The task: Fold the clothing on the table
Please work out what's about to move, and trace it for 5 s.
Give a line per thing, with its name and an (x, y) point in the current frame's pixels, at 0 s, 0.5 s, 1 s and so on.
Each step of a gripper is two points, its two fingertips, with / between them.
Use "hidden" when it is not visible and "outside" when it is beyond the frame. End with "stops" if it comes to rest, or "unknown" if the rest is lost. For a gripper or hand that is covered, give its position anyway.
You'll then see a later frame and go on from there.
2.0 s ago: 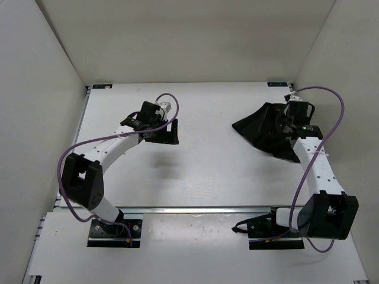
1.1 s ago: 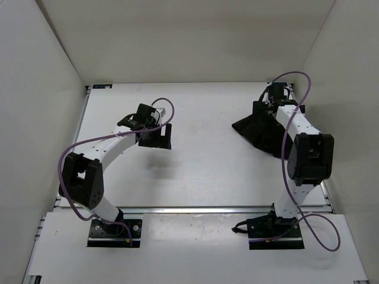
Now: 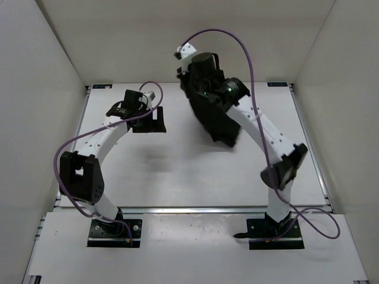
black pleated skirt: (214, 114) (188, 140) (200, 164) (199, 164) (199, 164) (199, 164) (199, 164) (197, 148) (202, 99) (210, 87) (201, 123)
left gripper: (140, 106)/(160, 106) (140, 112)/(161, 112) (156, 119)/(175, 118) (179, 112)/(194, 107) (192, 114)/(204, 110) (195, 117)/(202, 115) (196, 121)/(199, 120) (186, 111)/(188, 110) (172, 68)/(174, 65) (168, 58)/(171, 54) (158, 86)/(160, 82)
right gripper: (183, 83)/(187, 83) (220, 124)/(223, 126) (243, 153)/(245, 156) (242, 154)/(245, 156) (242, 153)/(244, 155) (241, 152)/(244, 155) (243, 149)/(246, 152) (251, 126)/(253, 129) (255, 71)/(257, 74) (259, 50)/(260, 54) (253, 85)/(255, 89)

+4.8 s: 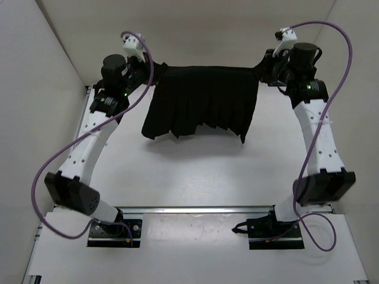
black pleated skirt: (203, 101) (198, 160) (198, 148) (204, 108) (202, 149) (200, 166) (208, 83) (200, 135) (199, 171) (196, 167) (195, 166)
left gripper: (162, 68)/(164, 64) (151, 116)/(153, 112) (153, 111)/(155, 107) (158, 93)/(160, 90) (153, 138)/(155, 135) (158, 144)/(161, 141) (162, 68)/(165, 64) (156, 128)/(159, 125) (154, 149)/(157, 147) (144, 127)/(155, 123) (136, 112)/(153, 109)
right gripper: (253, 68)/(255, 72) (252, 114)/(254, 118) (251, 113)/(253, 117) (255, 97)/(256, 100) (253, 136)/(255, 140) (235, 138)/(237, 141) (251, 64)/(253, 67) (246, 139)/(247, 142) (233, 148)/(236, 151) (238, 139)/(249, 142) (235, 132)/(251, 136)

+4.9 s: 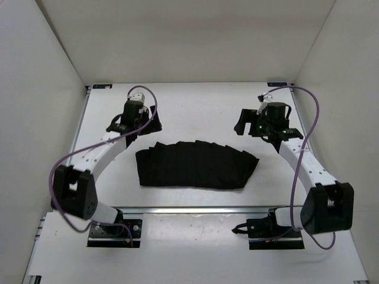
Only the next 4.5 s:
black pleated skirt: (195, 166) (195, 166) (193, 166) (195, 161) (199, 151) (201, 146) (196, 144) stops
left gripper: (136, 109)/(154, 106) (134, 138)/(146, 134) (142, 145)/(148, 142) (151, 148)/(154, 145) (165, 139)/(169, 137) (173, 135)/(177, 132) (169, 135)/(174, 132) (156, 131)/(167, 127) (150, 129)/(165, 126) (142, 131)/(159, 130)
right gripper: (235, 130)/(250, 134) (242, 149)/(255, 155) (237, 155)/(242, 157) (242, 145)/(244, 147) (217, 127)/(220, 130) (195, 121)/(198, 124) (179, 121)/(184, 124) (183, 126)/(195, 130) (213, 134)/(225, 140) (225, 146)/(241, 148)

